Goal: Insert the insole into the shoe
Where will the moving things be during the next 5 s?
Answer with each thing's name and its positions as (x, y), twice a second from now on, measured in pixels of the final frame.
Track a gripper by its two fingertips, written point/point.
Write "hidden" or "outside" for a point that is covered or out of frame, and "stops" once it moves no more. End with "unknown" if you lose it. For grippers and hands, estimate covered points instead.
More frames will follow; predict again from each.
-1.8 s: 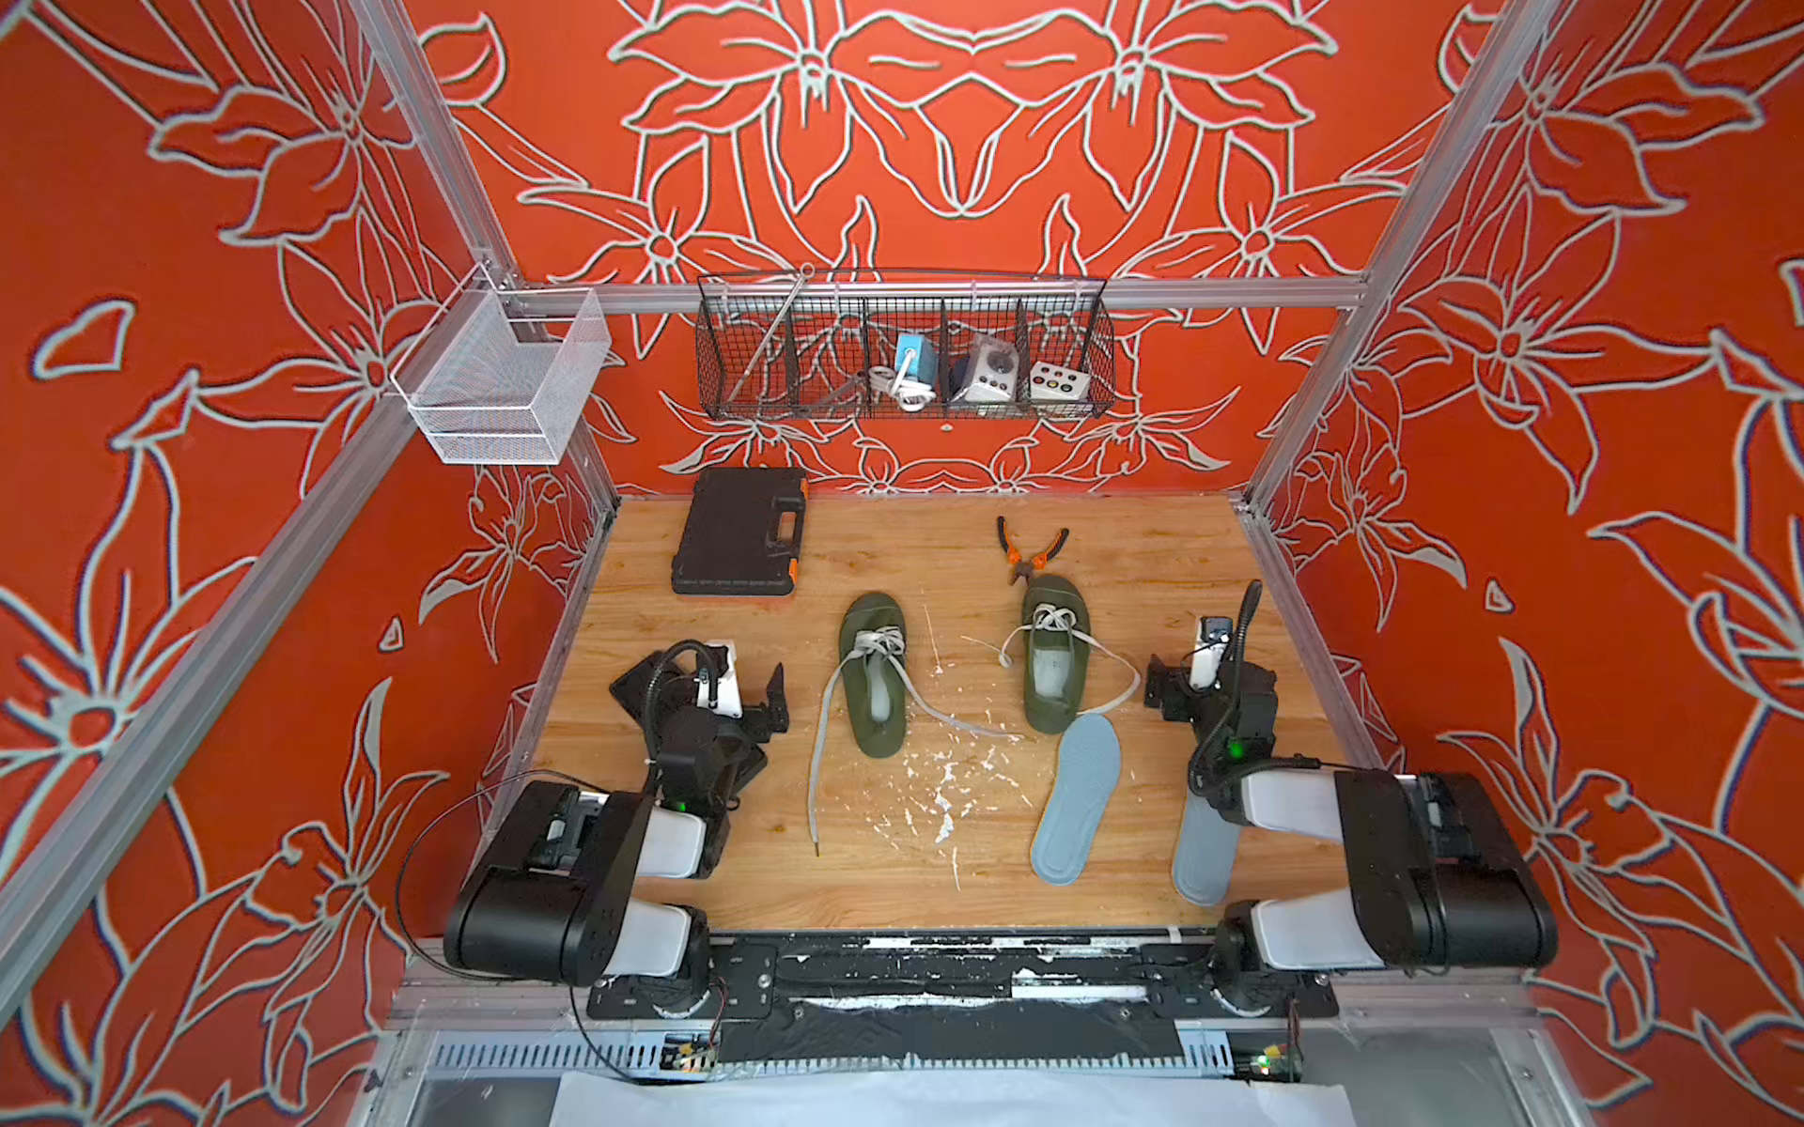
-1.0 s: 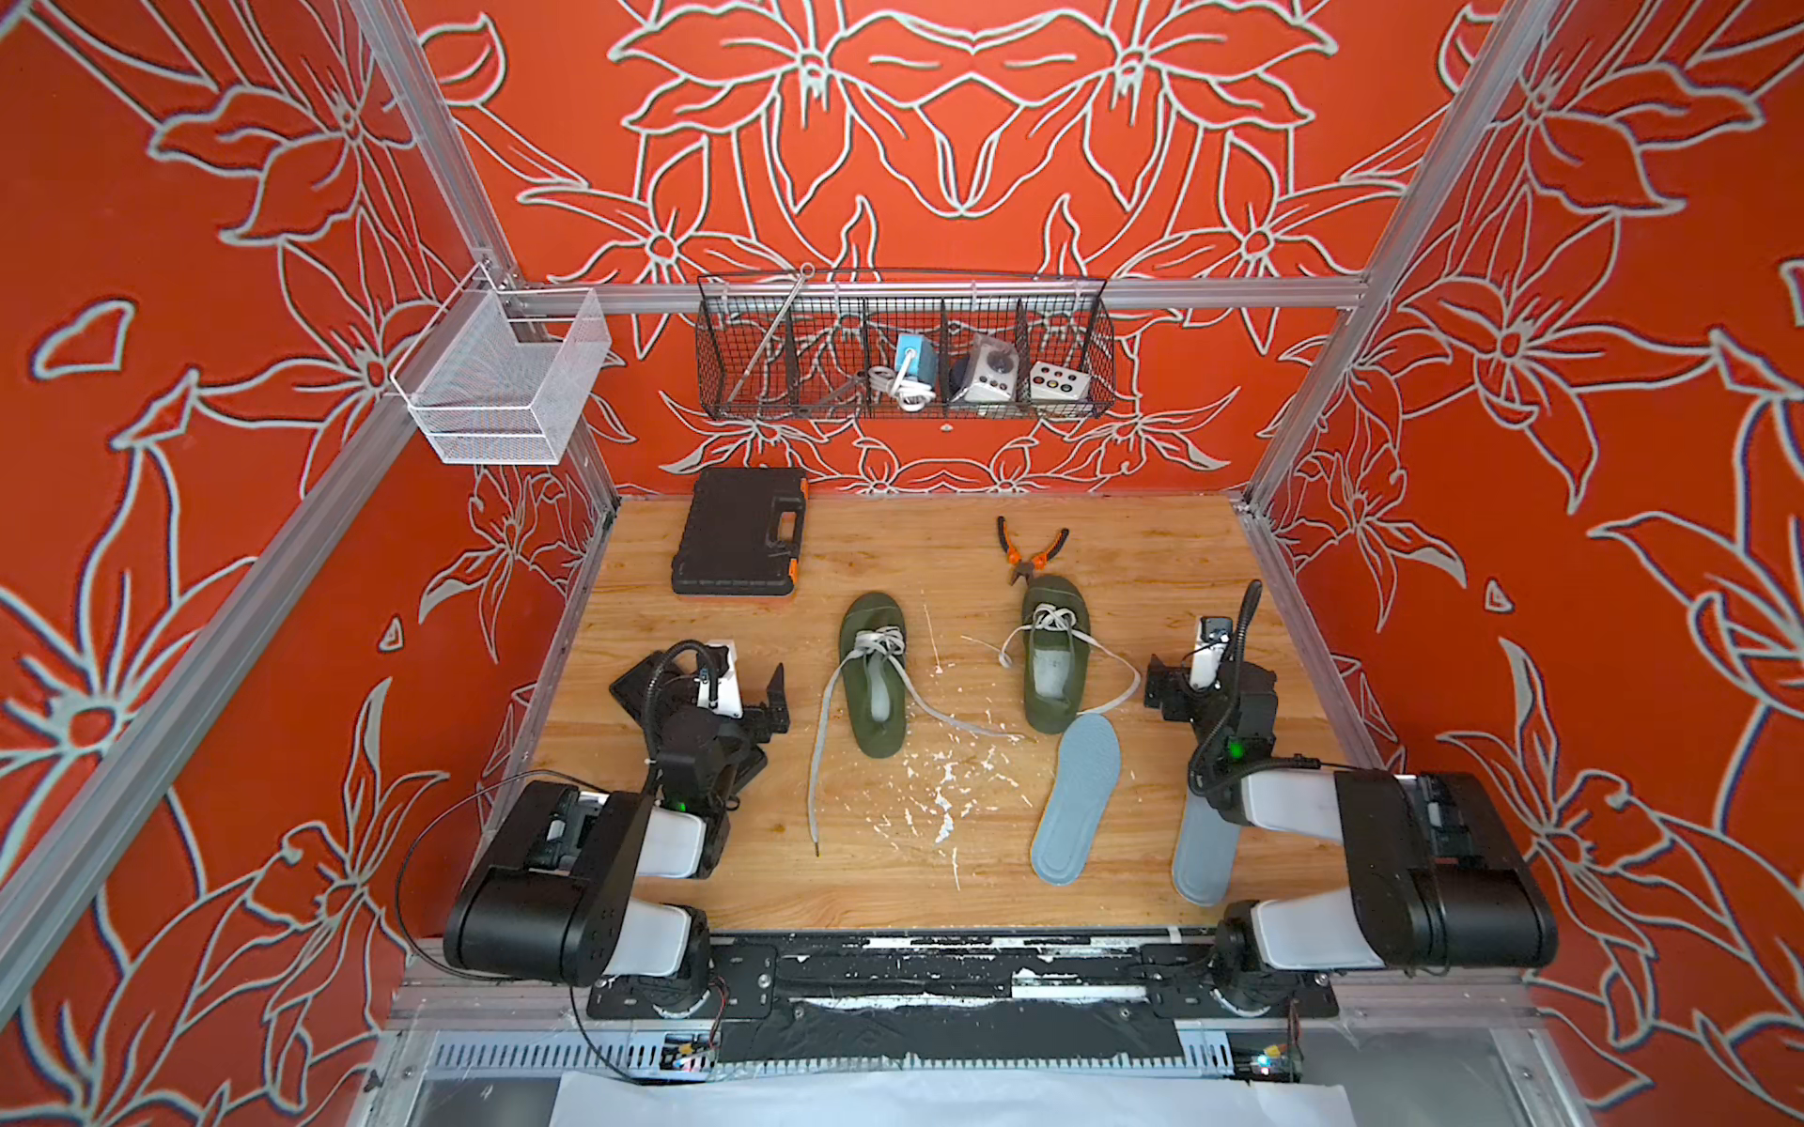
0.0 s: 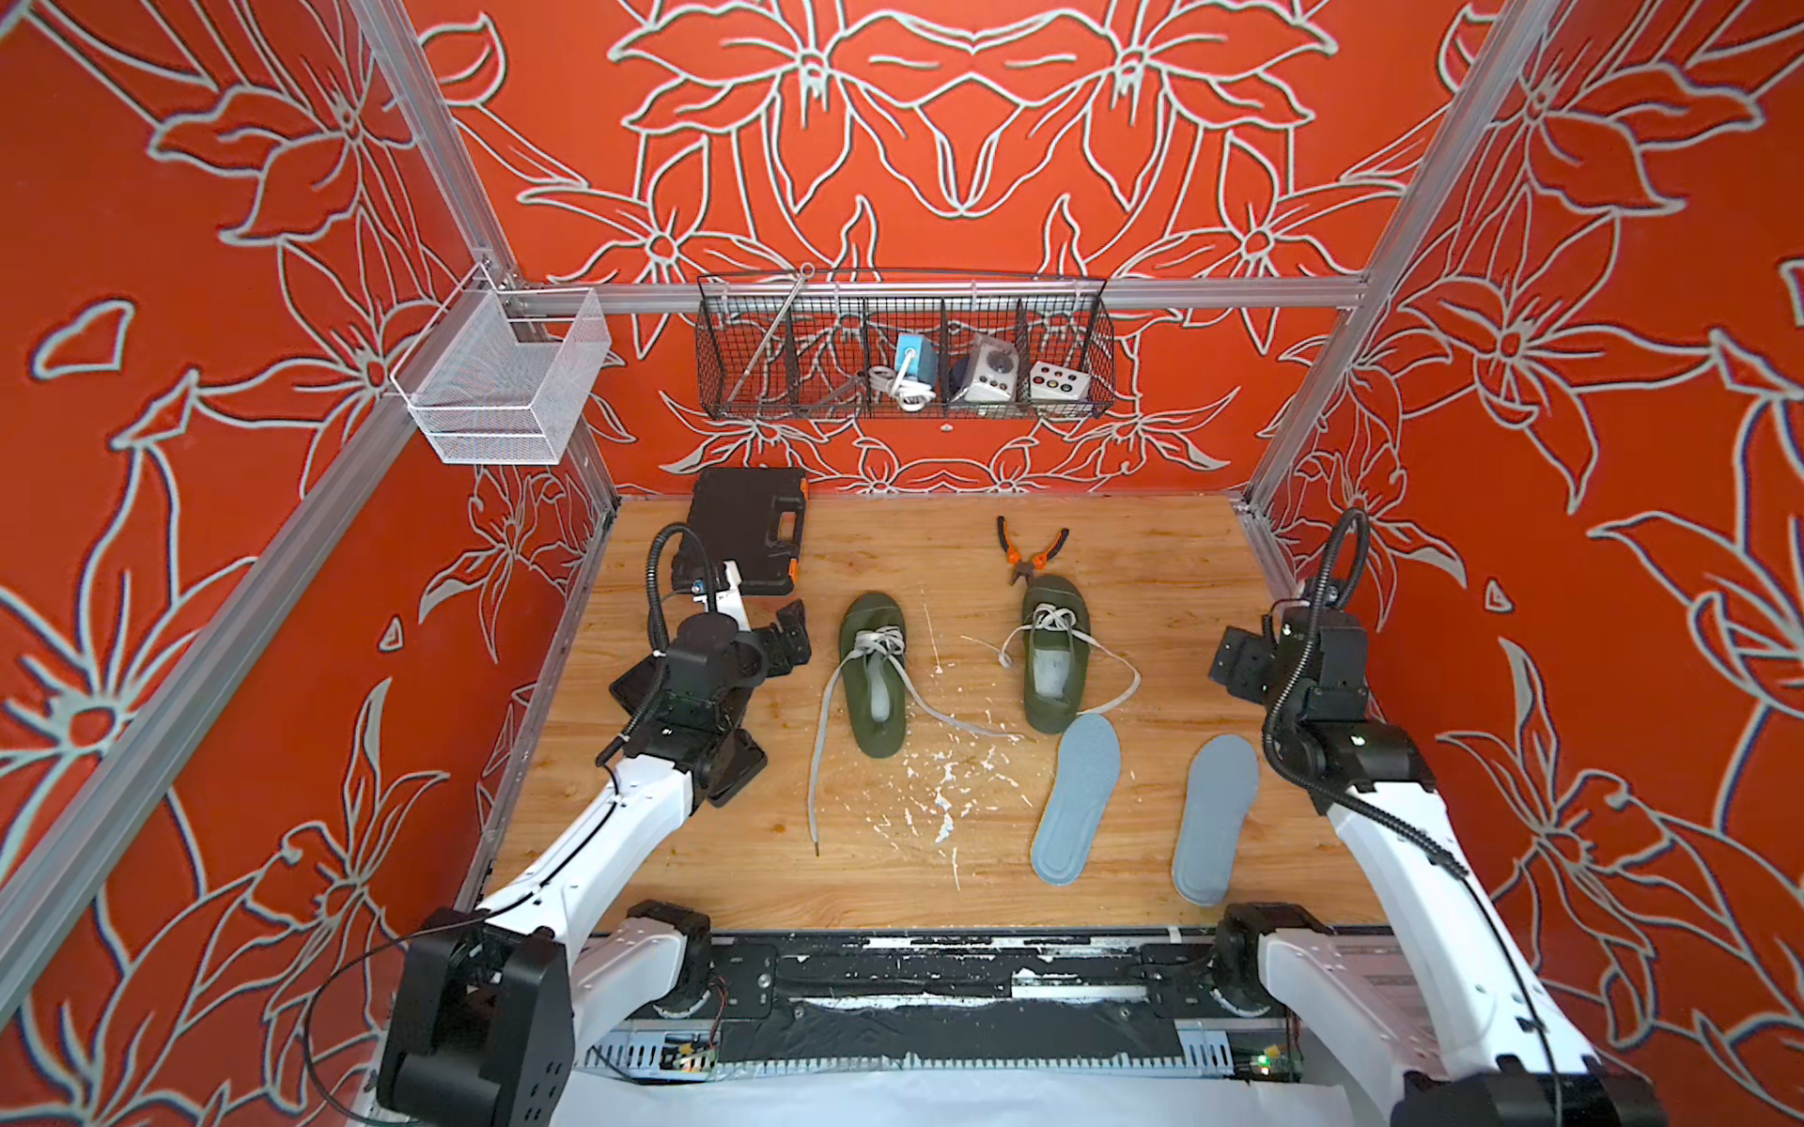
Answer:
grey-blue insole: (1212, 817) (1212, 817) (1212, 817) (1203, 811) (1196, 798) (1196, 754) (1120, 695) (1016, 687) (949, 678) (911, 673) (906, 671)
robot's left gripper: (738, 615)/(798, 604) (849, 651)/(903, 647) (903, 667)/(954, 668) (932, 678)/(974, 679) (1021, 718)/(1059, 728) (1053, 708)/(1089, 715) (1012, 658)/(1045, 657) (915, 624)/(943, 618) (892, 630)/(913, 626) (891, 626)/(892, 626) (884, 629)/(884, 629)
robot's right gripper: (1235, 639)/(1315, 662) (1227, 770)/(1278, 805) (1234, 803)/(1263, 829) (1231, 793)/(1243, 804) (1229, 791)/(1229, 791) (1234, 732)/(1234, 732) (1143, 665)/(1143, 665) (1023, 653)/(1023, 653) (944, 637)/(944, 637) (899, 656)/(943, 631) (878, 685)/(919, 636)

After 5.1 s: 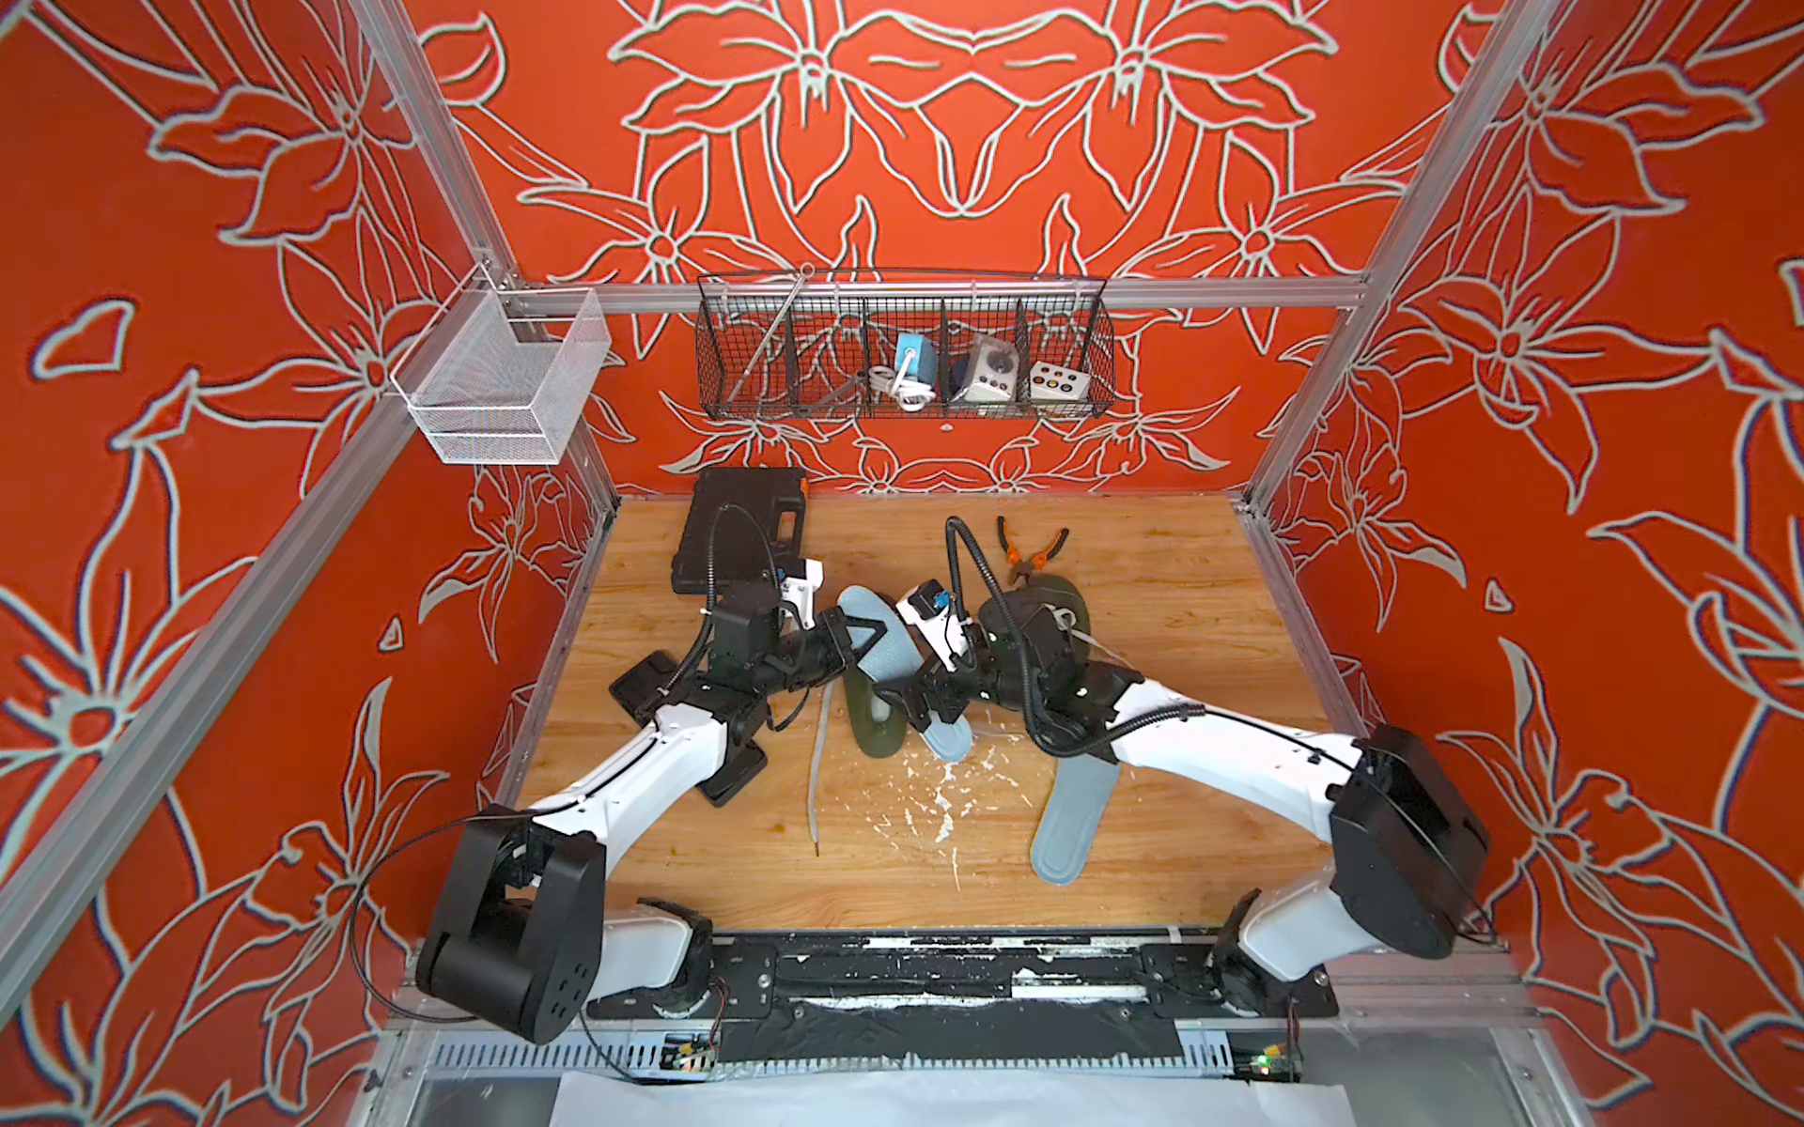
grey-blue insole: (905, 671) (905, 671) (905, 668) (970, 648) (1018, 654) (1032, 659) (1037, 662) (1037, 657) (1037, 659) stops
robot's left gripper: (882, 629)/(882, 629) (884, 631)/(884, 631) (875, 642)/(884, 633) (846, 627)/(873, 619) (844, 649)/(871, 666) (847, 645)/(874, 677) (839, 640)/(867, 672) (846, 633)/(875, 665) (849, 630)/(875, 658) (865, 646)/(866, 648) (874, 641)/(874, 641)
robot's right gripper: (873, 688)/(914, 639) (864, 697)/(904, 651) (880, 685)/(895, 667) (948, 666)/(959, 658) (998, 671)/(1011, 665) (1015, 676)/(1028, 670) (1018, 679)/(1031, 673) (1017, 675)/(1030, 669) (1017, 677)/(1030, 670) (1019, 680)/(1031, 674) (1034, 686)/(1045, 680)

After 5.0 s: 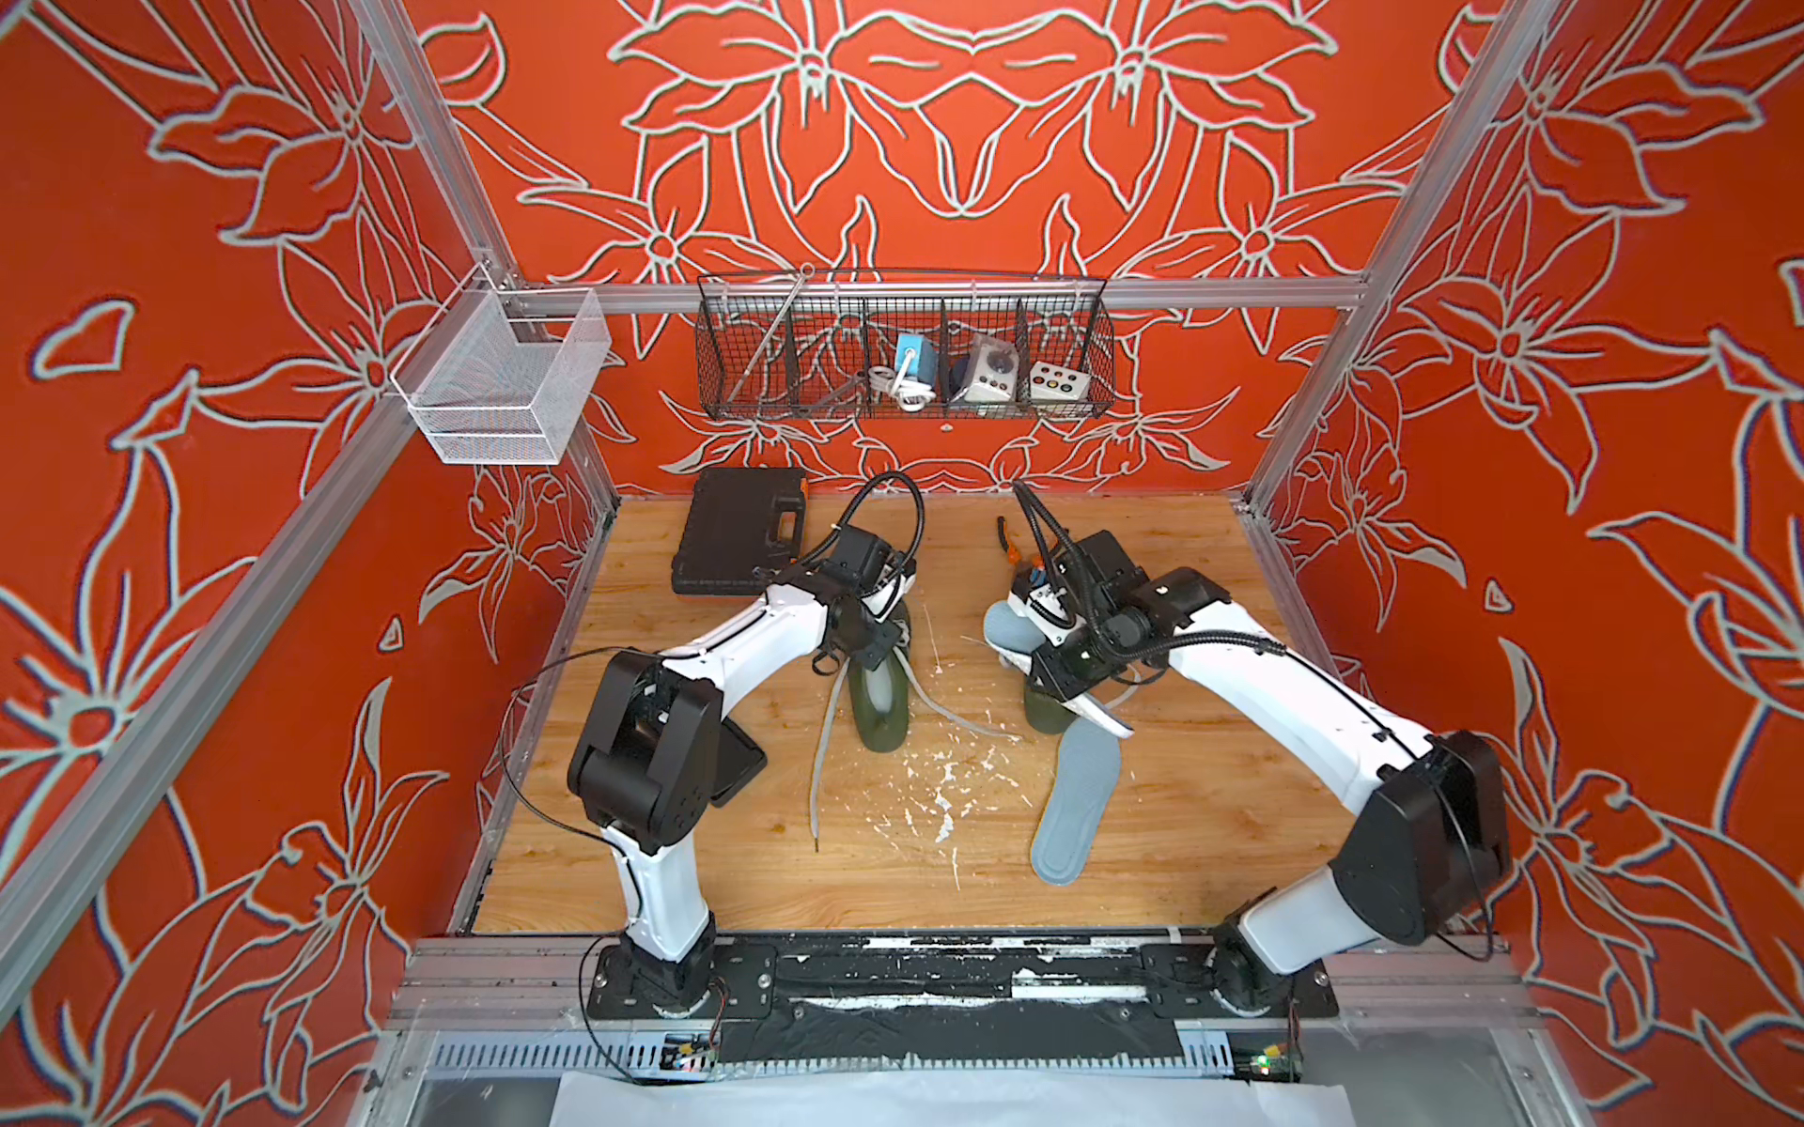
grey-blue insole: (1049, 665) (1060, 672) (1049, 685) (1023, 696) (1005, 712) (999, 720) (991, 726) (978, 734) (975, 742) stops
green shoe with white laces: (877, 668) (900, 691) (916, 709) (928, 711) (927, 714) (925, 718) (922, 721) (917, 724) (914, 724) stops
robot's left gripper: (874, 640)/(874, 640) (890, 656)/(890, 656) (906, 687)/(906, 687) (909, 688)/(909, 688) (915, 687)/(915, 687) (915, 693)/(915, 693) (914, 694)/(914, 694) (910, 696)/(910, 696) (905, 700)/(905, 700) (898, 704)/(898, 704) (888, 706)/(888, 706)
robot's right gripper: (1032, 685)/(1042, 679) (1054, 699)/(1062, 692) (1042, 709)/(1046, 701) (1032, 714)/(1034, 707) (1016, 735)/(1017, 728) (1011, 744)/(1013, 738) (997, 752)/(999, 746) (979, 759)/(982, 754) (982, 778)/(986, 774) (967, 769)/(972, 765) (979, 778)/(984, 775)

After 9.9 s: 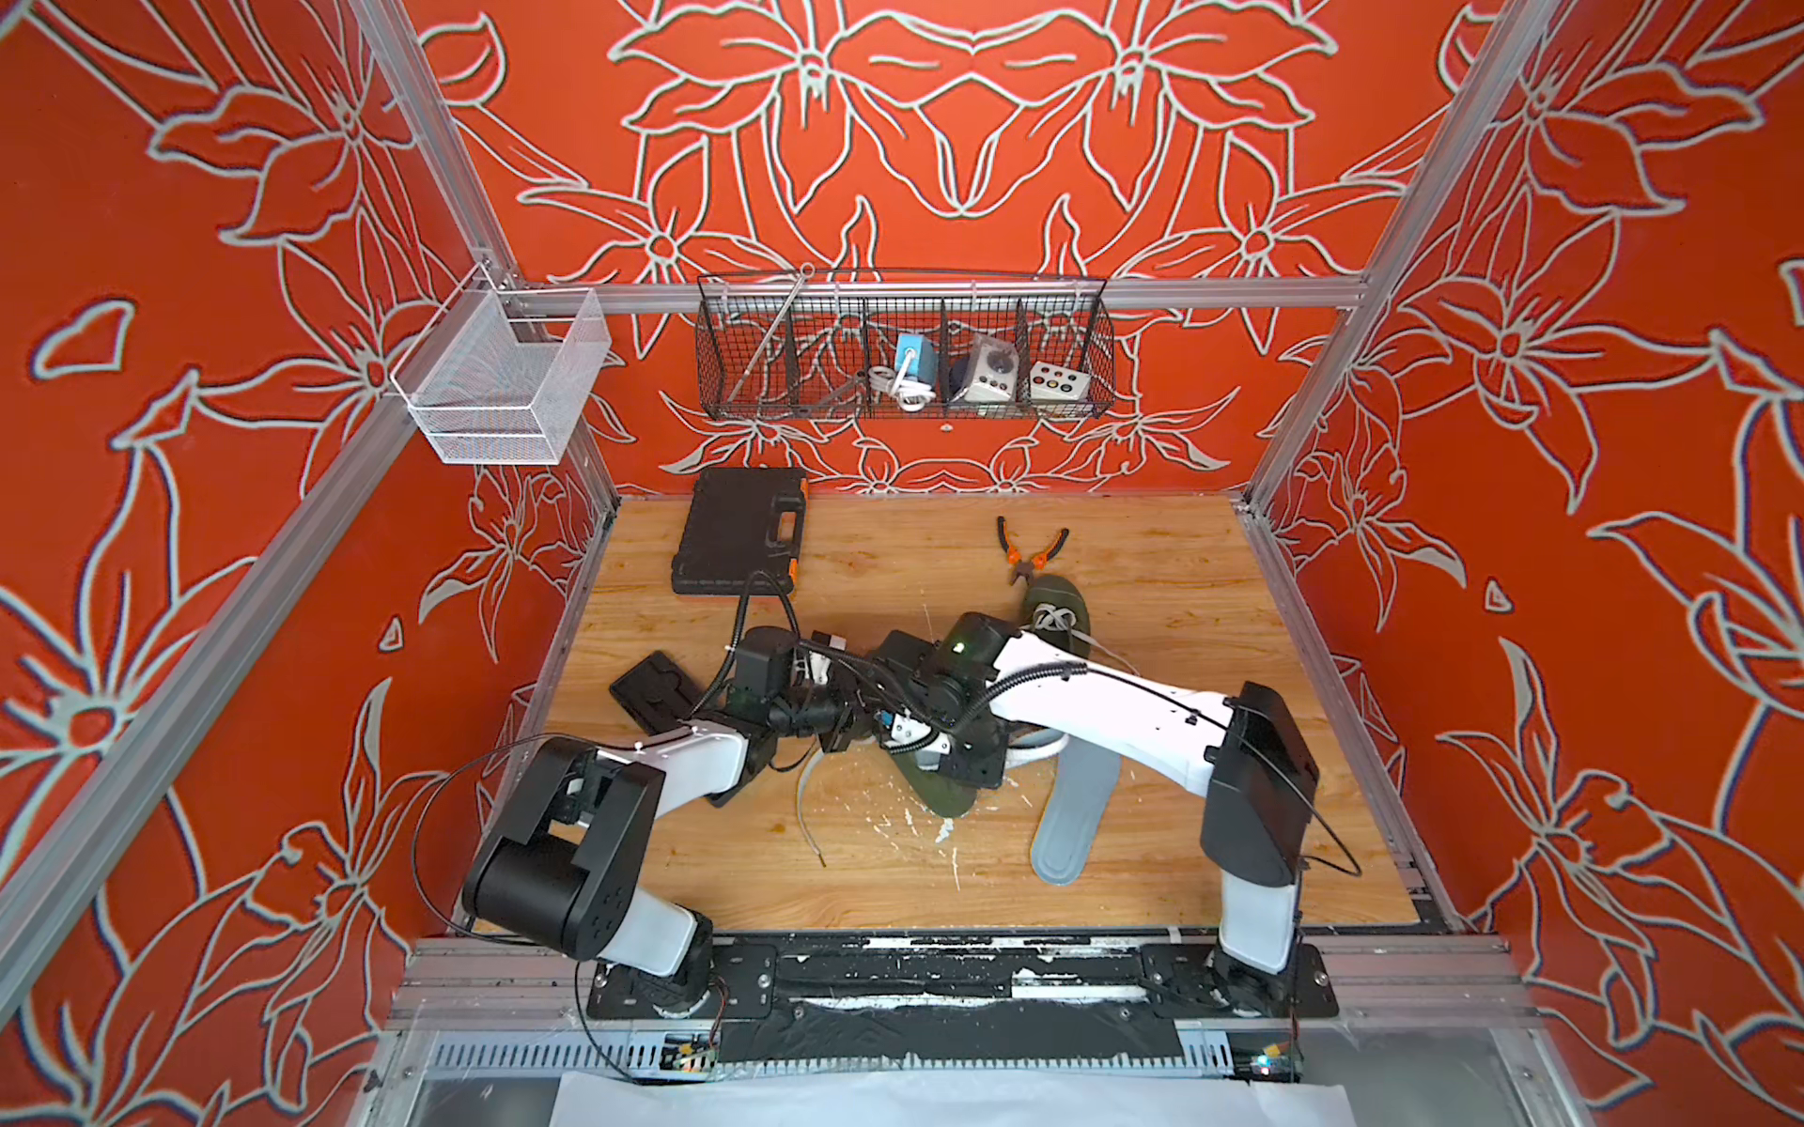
grey-blue insole: (978, 738) (971, 750) (968, 755) (965, 759) (964, 767) (961, 765) (959, 736) (976, 727) (978, 733) (995, 724) (979, 692)
green shoe with white laces: (916, 735) (907, 735) (897, 739) (888, 744) (881, 740) (879, 717) (887, 688) (903, 696) (915, 712) stops
robot's left gripper: (902, 703)/(902, 703) (894, 702)/(894, 702) (882, 708)/(882, 708) (874, 717)/(874, 717) (869, 724)/(869, 724) (872, 693)/(872, 693) (880, 674)/(880, 674) (895, 682)/(895, 682) (903, 690)/(904, 690) (903, 687)/(914, 678) (903, 668)/(919, 655)
robot's right gripper: (979, 772)/(980, 765) (966, 775)/(969, 769) (965, 774)/(970, 770) (970, 772)/(975, 769) (957, 806)/(962, 804) (922, 777)/(926, 779) (922, 748)/(926, 749) (958, 754)/(963, 753) (955, 759)/(959, 756) (986, 754)/(990, 751) (973, 716)/(977, 713)

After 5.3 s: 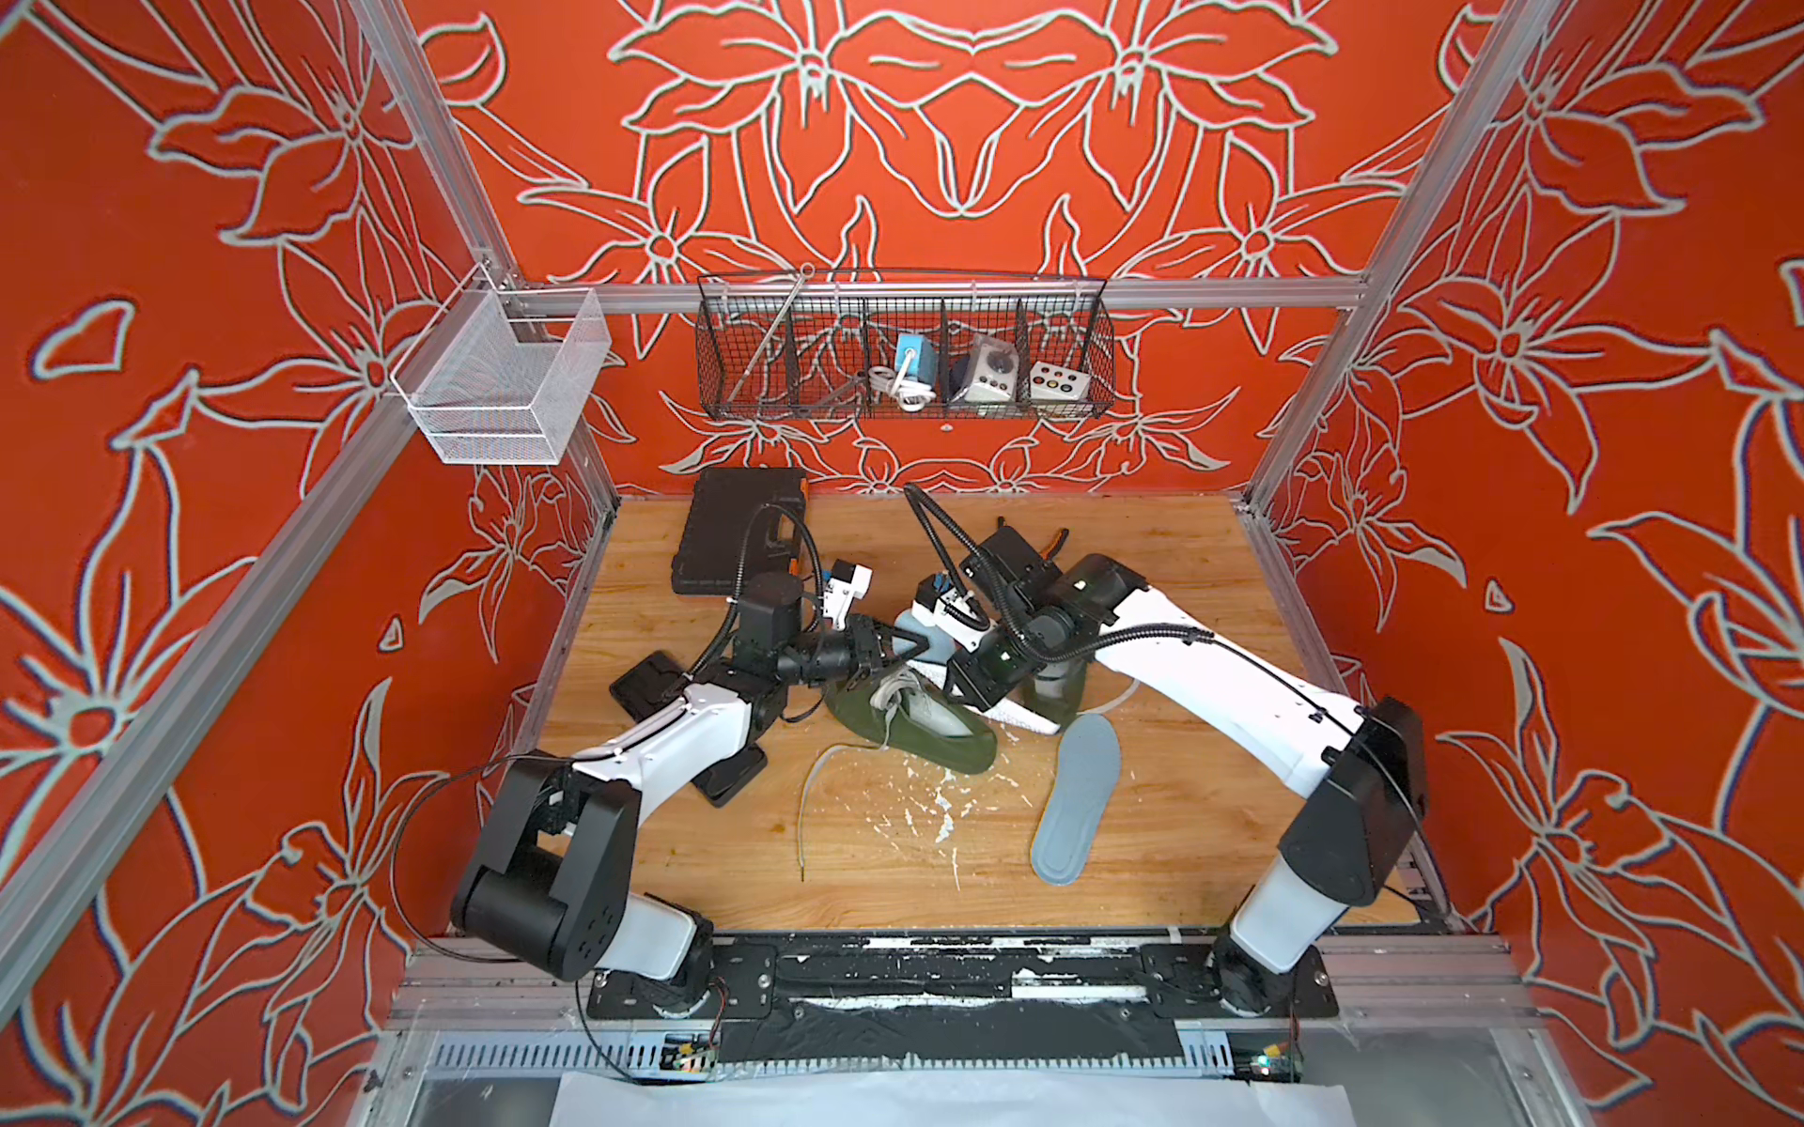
grey-blue insole: (970, 673) (965, 685) (959, 684) (960, 684) (952, 694) (953, 698) (989, 707) (1043, 721) (1077, 730) stops
robot's left gripper: (923, 651)/(927, 646) (919, 651)/(919, 651) (915, 640)/(915, 640) (913, 645)/(913, 645) (911, 650)/(911, 650) (910, 652)/(910, 652) (909, 670)/(912, 646) (878, 660)/(899, 652) (895, 678)/(924, 686) (895, 681)/(921, 692) (898, 695)/(908, 699)
robot's right gripper: (945, 699)/(951, 693) (920, 705)/(955, 685) (923, 697)/(965, 671) (919, 700)/(961, 666) (917, 703)/(958, 667) (910, 718)/(948, 679) (934, 717)/(952, 698) (1025, 734)/(1042, 718) (1053, 742)/(1070, 727) stops

